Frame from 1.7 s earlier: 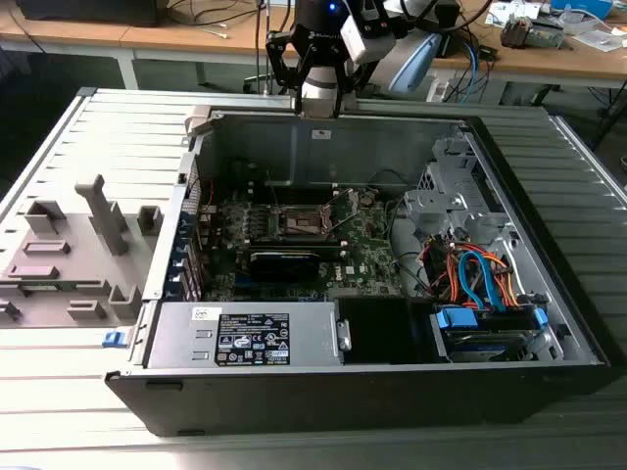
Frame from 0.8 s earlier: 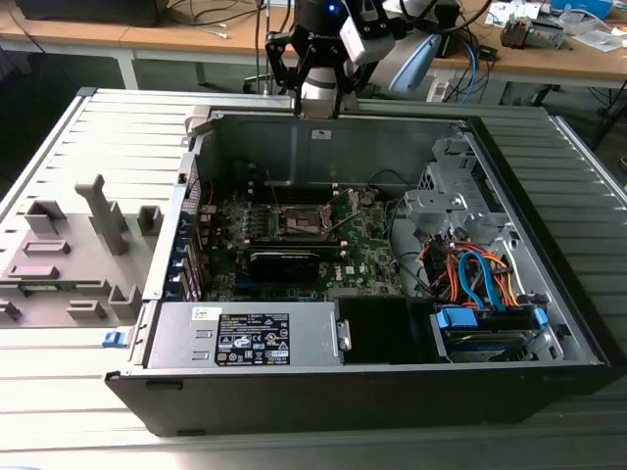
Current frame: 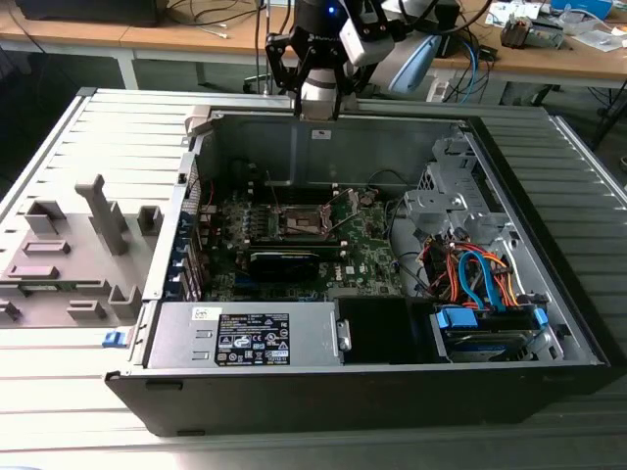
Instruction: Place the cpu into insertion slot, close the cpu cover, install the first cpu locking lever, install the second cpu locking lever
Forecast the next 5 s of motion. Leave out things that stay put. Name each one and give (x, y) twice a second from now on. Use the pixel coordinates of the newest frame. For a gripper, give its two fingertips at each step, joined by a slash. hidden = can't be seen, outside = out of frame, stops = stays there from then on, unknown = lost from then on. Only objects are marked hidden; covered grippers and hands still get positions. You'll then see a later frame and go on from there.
silver CPU chip: (316, 110) (316, 111) (316, 112) (316, 112) (316, 113) (316, 114) (316, 114) (316, 121) (315, 129) stops
gripper: (332, 117)/(300, 116) (332, 118)/(300, 117) (332, 119)/(300, 117) (332, 120)/(300, 118) (331, 120)/(300, 118) (331, 121)/(300, 119) (331, 122)/(300, 120) (331, 128)/(299, 127) (330, 136)/(299, 135) stops

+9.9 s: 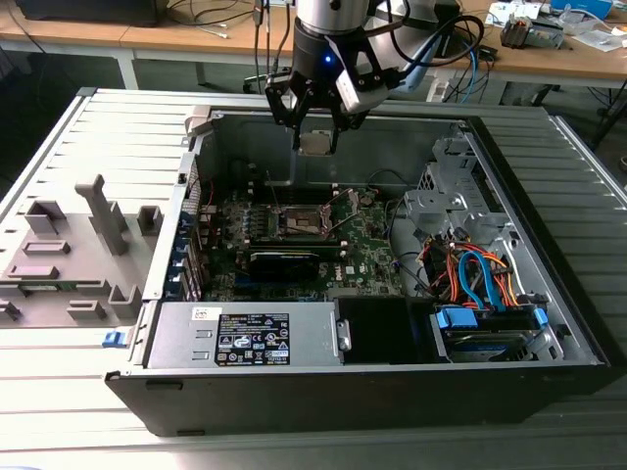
silver CPU chip: (315, 144) (315, 145) (315, 145) (315, 146) (315, 148) (315, 151) (315, 157) stops
gripper: (330, 150)/(299, 149) (330, 151)/(299, 149) (330, 151)/(299, 150) (330, 152)/(299, 151) (330, 154)/(299, 153) (330, 158)/(299, 156) (329, 163)/(299, 161) stops

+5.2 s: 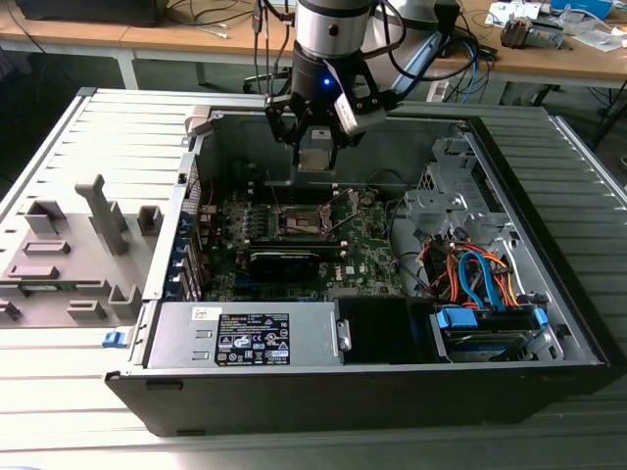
silver CPU chip: (313, 160) (313, 161) (313, 163) (313, 165) (313, 169) (313, 171) (313, 172) (313, 173) stops
gripper: (329, 166)/(298, 164) (329, 167)/(298, 165) (329, 168)/(298, 167) (329, 168)/(298, 167) (329, 174)/(298, 172) (329, 176)/(298, 175) (329, 178)/(298, 177) (329, 178)/(298, 177) stops

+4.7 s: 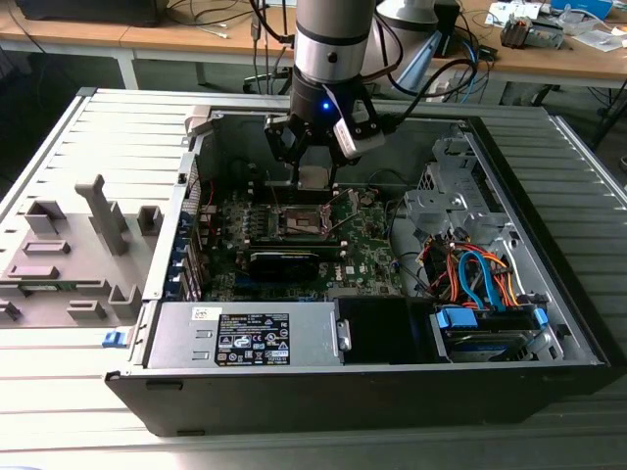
gripper: (329, 183)/(298, 182) (329, 184)/(298, 183) (329, 186)/(298, 185) (329, 187)/(298, 185) (329, 190)/(298, 189) (329, 191)/(298, 189) (329, 191)/(298, 190) stops

